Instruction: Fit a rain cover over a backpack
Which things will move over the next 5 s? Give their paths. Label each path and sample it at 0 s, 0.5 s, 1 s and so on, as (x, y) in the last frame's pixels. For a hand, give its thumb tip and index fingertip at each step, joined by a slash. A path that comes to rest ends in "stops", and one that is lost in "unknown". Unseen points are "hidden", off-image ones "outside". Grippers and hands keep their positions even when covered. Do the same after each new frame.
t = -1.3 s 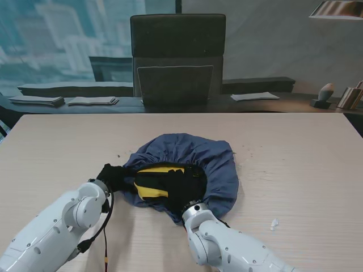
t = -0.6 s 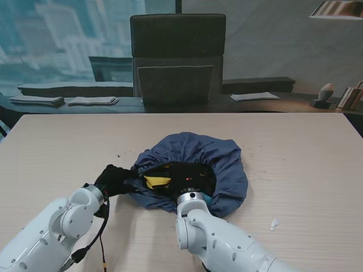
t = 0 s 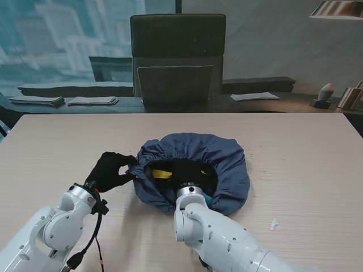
blue rain cover: (191, 173) (180, 178) (179, 180) (183, 180) (185, 175) (182, 167) (180, 159) (174, 162) (172, 171) (175, 173) (175, 174)
yellow and black backpack: (187, 178) (178, 184) (177, 186) (181, 183) (183, 177) (182, 170) (180, 162) (174, 164) (172, 171) (174, 173) (175, 174)
left hand: (135, 176)/(137, 162) (134, 165)/(136, 150) (130, 162)/(132, 149) (127, 161)/(128, 148) (120, 159)/(120, 146) (116, 157)/(118, 145) (115, 145)/(118, 133) (123, 127)/(126, 115) (125, 150)/(130, 137) (129, 165)/(132, 143) (138, 158)/(132, 122)
right hand: (166, 180)/(170, 163) (163, 179)/(165, 165) (183, 192)/(185, 174) (201, 188)/(197, 171) (214, 176)/(208, 152) (226, 164)/(220, 135) (227, 147)/(225, 118) (208, 129)/(209, 112) (209, 148)/(207, 135) (210, 172)/(200, 151) (213, 163)/(208, 134)

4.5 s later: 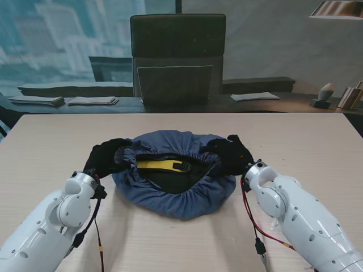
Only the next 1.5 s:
left hand: (129, 165)/(132, 143) (138, 158)/(132, 122) (163, 164)/(162, 136) (159, 163)/(158, 139)
right hand: (210, 172)/(200, 151) (213, 163)/(208, 134) (205, 156)/(204, 137) (206, 159)/(204, 140)

